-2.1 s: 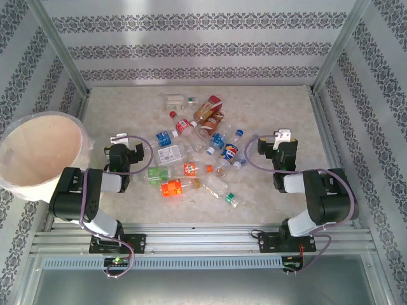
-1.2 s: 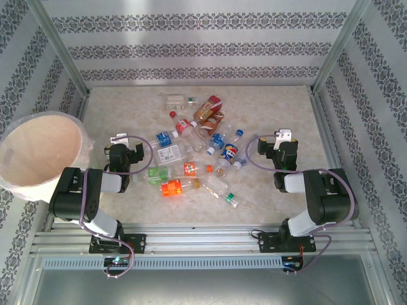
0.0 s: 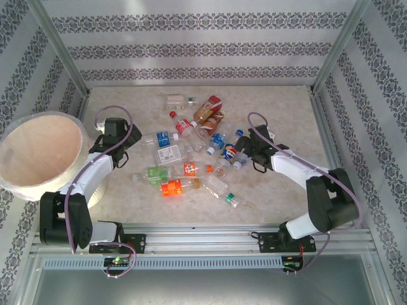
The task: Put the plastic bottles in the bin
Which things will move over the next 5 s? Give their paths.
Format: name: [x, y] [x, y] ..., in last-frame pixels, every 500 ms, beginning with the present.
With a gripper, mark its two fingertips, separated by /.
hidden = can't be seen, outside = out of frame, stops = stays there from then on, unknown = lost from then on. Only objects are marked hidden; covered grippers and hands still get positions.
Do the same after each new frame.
clear bluish bottle with white cap: [247, 152] [249, 153] [235, 145] [221, 136] [199, 126] [172, 115] [148, 105] hidden hidden hidden hidden
white bin with plastic liner: [50, 160] [50, 160] [50, 160] [50, 160] [50, 160] [50, 160] [50, 160] [57, 159] [63, 157] [68, 156] [69, 155]
robot's left gripper: [113, 141]/[131, 127] [123, 143]/[141, 128] [156, 134]/[173, 123] [198, 120]/[210, 115] [206, 117]/[218, 112] [204, 113]/[212, 110] [111, 72]/[129, 67] [32, 97]/[49, 88] [53, 114]/[68, 105] [66, 119]/[80, 108] [64, 123]/[81, 106]
robot's right gripper: [243, 142]/[261, 154] [244, 151]/[257, 160] [243, 142]/[253, 146] [220, 137]/[228, 136] [207, 139]/[214, 136] [200, 138]/[214, 130] [216, 120]/[236, 113] [219, 119]/[239, 115] [219, 120]/[239, 116] [220, 119]/[240, 115] [221, 136]/[240, 133]

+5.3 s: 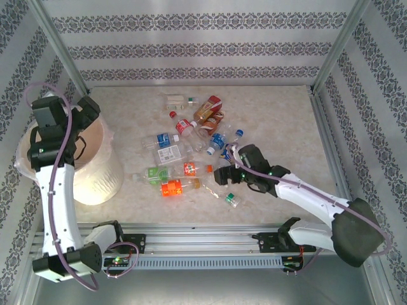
clear bottle with green neck band: [219, 189] [219, 189] [219, 189] [218, 184] [213, 169] [213, 145] [208, 136] [205, 133] [185, 122] [170, 114] hidden
robot's left gripper: [65, 119]/[85, 100] [136, 106]/[151, 95] [166, 111]/[181, 102] [165, 110]/[181, 101] [164, 111]/[180, 101] [190, 125]/[206, 121] [203, 129]/[217, 124] [205, 129]/[214, 125] [187, 116]/[198, 113] [145, 95]/[160, 93] [84, 93]/[103, 89]
robot's right gripper: [217, 171]/[236, 166] [217, 193]/[235, 185] [220, 198]/[236, 190] [224, 198]/[233, 193] [215, 178]/[223, 174] [212, 156]/[221, 154] [203, 151]/[210, 150] [196, 149]/[211, 145] [206, 141]/[225, 137] [217, 138]/[237, 138] [216, 139]/[236, 140]

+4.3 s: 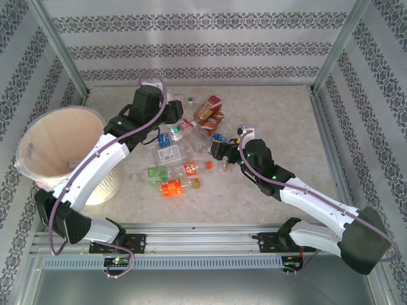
clear bottle with green neck band: [170, 114] hidden hidden hidden [82, 156] hidden hidden hidden hidden hidden hidden
orange-label bottle with gold cap: [177, 187] [177, 187] [177, 187] [177, 187] [177, 187] [177, 187] [177, 187] [177, 187] [174, 189] [173, 189] [186, 167]
robot's left gripper: [163, 103]/[176, 100] [109, 91]/[127, 88] [42, 106]/[61, 98] [38, 145]/[53, 135] [57, 149]/[76, 134] [59, 142]/[80, 124] [73, 127]/[92, 109] [107, 115]/[124, 102] [115, 114]/[133, 101] [119, 114]/[137, 102] [145, 109]/[164, 99]
robot's right gripper: [215, 139]/[235, 138] [216, 139]/[236, 140] [216, 138]/[237, 139] [218, 135]/[239, 136] [218, 136]/[239, 136] [229, 141]/[249, 147] [206, 157]/[227, 153] [186, 195]/[192, 175] [187, 198]/[187, 180] [186, 193]/[187, 184] [194, 177]/[198, 169]

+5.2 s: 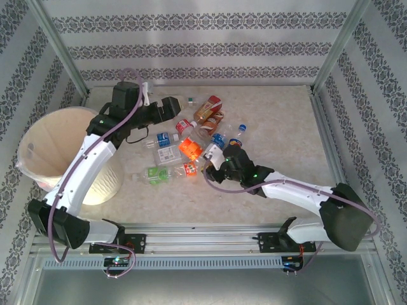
orange-label bottle with gold cap: [195, 154] [210, 133] [209, 130] [203, 131] [198, 131] hidden hidden hidden hidden hidden hidden
robot's left gripper: [157, 108]/[177, 100] [188, 116]/[206, 112] [203, 116]/[216, 112] [205, 115]/[214, 113] [196, 114]/[206, 112] [169, 100]/[181, 97] [122, 78]/[138, 75] [39, 86]/[59, 79] [19, 127]/[37, 119] [15, 142]/[36, 131] [19, 136]/[46, 120]
robot's right gripper: [203, 165]/[209, 158] [213, 148]/[221, 145] [204, 144]/[211, 142] [200, 147]/[212, 141] [210, 141]/[228, 134] [221, 137]/[242, 135] [220, 139]/[240, 137] [218, 137]/[238, 136] [216, 137]/[236, 135] [216, 136]/[236, 134] [220, 136]/[240, 135]

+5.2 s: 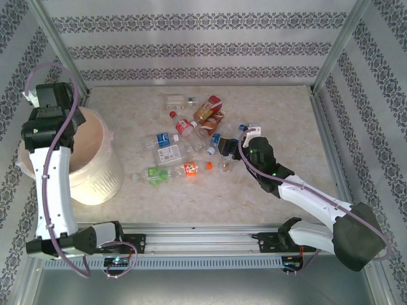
Pepsi bottle with blue cap: [234, 149] [234, 149] [234, 149] [234, 149] [234, 149] [236, 150] [240, 151] [240, 137] [217, 130] [205, 128] [202, 127]
robot's left gripper: [34, 125]/[62, 108] [112, 98]/[134, 88] [159, 103]/[181, 98] [161, 111]/[182, 106] [157, 113]/[179, 109] [157, 113]/[179, 109] [160, 115]/[182, 111] [175, 109]/[193, 106] [185, 101]/[199, 98] [194, 101]/[207, 99] [198, 103]/[206, 101]
robot's right gripper: [224, 135]/[245, 136] [243, 133]/[262, 142] [252, 135]/[270, 146] [238, 132]/[256, 142] [232, 135]/[246, 143] [234, 138]/[246, 145] [237, 143]/[246, 147] [234, 128]/[243, 130] [210, 125]/[218, 122] [193, 123]/[200, 119] [191, 125]/[202, 119]

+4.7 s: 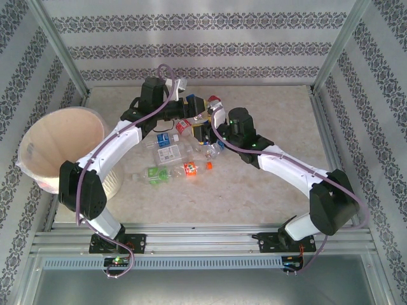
Pepsi bottle with blue cap: [203, 128] [201, 127] [180, 117] [112, 99] hidden [81, 132] [93, 140] [79, 159] hidden hidden hidden
robot's left gripper: [197, 103]/[206, 100] [196, 102]/[204, 100] [168, 90]/[178, 86] [88, 65]/[104, 61] [7, 83]/[25, 74] [53, 110]/[66, 102] [71, 119]/[89, 108] [68, 114]/[89, 100] [115, 91]/[144, 88] [166, 137]/[186, 151] [151, 162]/[174, 165]
robot's right gripper: [193, 124]/[200, 119] [189, 127]/[204, 117] [216, 114]/[236, 105] [227, 113]/[249, 111] [225, 111]/[246, 112] [223, 110]/[243, 111] [220, 112]/[239, 114] [220, 113]/[239, 115] [223, 117]/[242, 119] [232, 126]/[253, 127] [233, 127]/[253, 128]

